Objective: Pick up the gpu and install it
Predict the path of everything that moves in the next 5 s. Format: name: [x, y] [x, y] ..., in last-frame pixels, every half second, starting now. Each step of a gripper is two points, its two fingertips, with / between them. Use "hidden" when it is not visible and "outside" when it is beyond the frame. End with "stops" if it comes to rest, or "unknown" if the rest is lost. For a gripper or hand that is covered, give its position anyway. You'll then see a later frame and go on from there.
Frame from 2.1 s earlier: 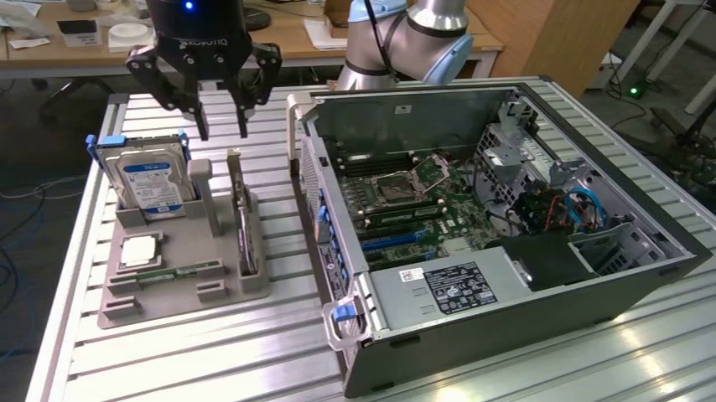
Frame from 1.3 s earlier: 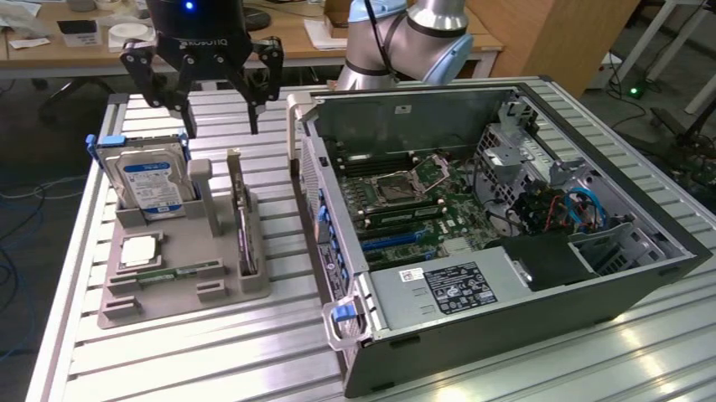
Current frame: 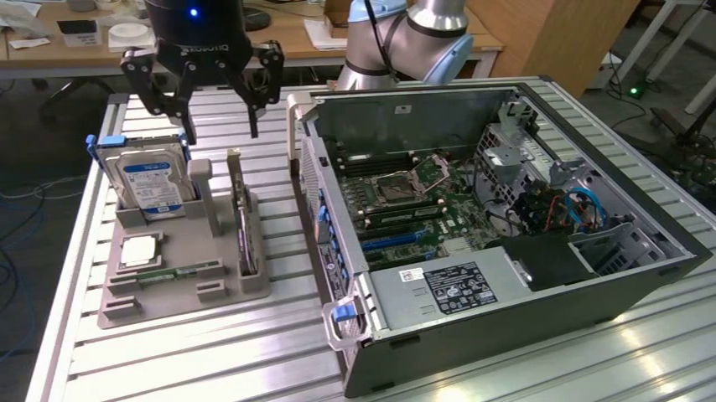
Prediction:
gripper: [251, 135]/[196, 140] [252, 141]/[196, 147] [253, 144]/[196, 150] [253, 145]/[197, 151] [253, 147]/[197, 153] [253, 149]/[198, 156] [253, 152]/[198, 158] [254, 154]/[199, 160] [254, 155]/[199, 162] stops

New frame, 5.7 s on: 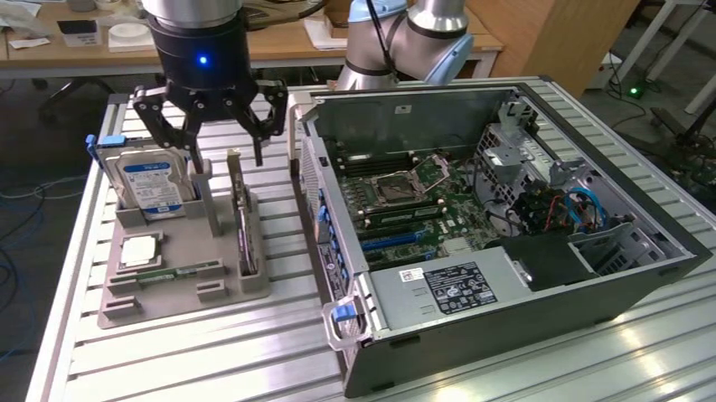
gripper: [256, 163]/[203, 169] [257, 166]/[204, 172] [258, 168]/[205, 174] [258, 170]/[206, 176] [258, 172]/[206, 178] [258, 174]/[207, 180] [259, 176]/[207, 182] [259, 178]/[208, 184] [259, 180]/[208, 187] stops

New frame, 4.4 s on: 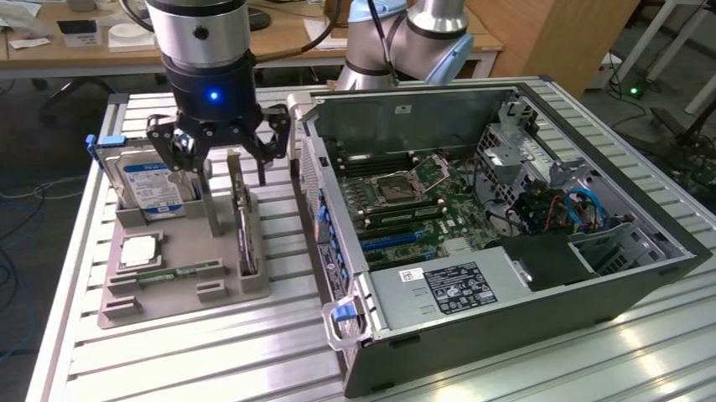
gripper: [259, 182]/[209, 189] [260, 185]/[209, 191] [260, 187]/[210, 194] [260, 190]/[211, 197] [261, 191]/[211, 198] [261, 192]/[212, 199] [262, 192]/[213, 198] [264, 194]/[216, 200] [264, 197]/[217, 203] stops

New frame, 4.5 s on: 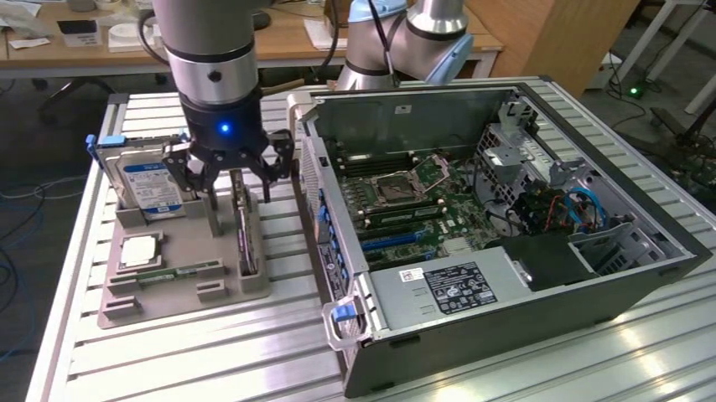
gripper: [264, 199]/[217, 206] [265, 201]/[218, 207] [265, 204]/[218, 210] [264, 207]/[219, 213] [263, 209]/[218, 216] [264, 213]/[219, 220] [263, 218]/[218, 225] [263, 222]/[219, 229] [263, 226]/[220, 233] stops

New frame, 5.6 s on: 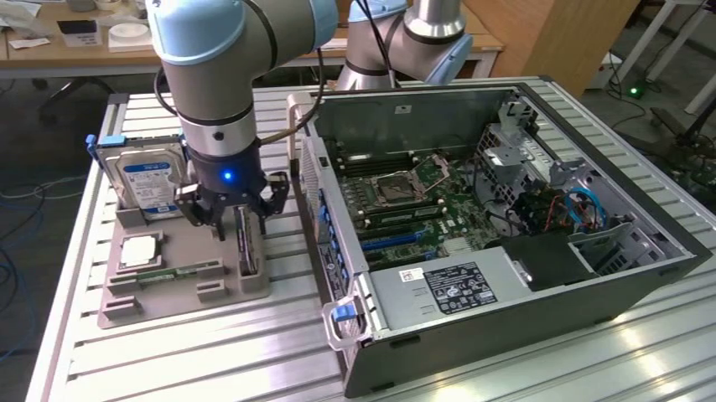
gripper: [264, 230]/[221, 236] [257, 232]/[229, 236] [257, 232]/[229, 236] [255, 233]/[231, 236] stops

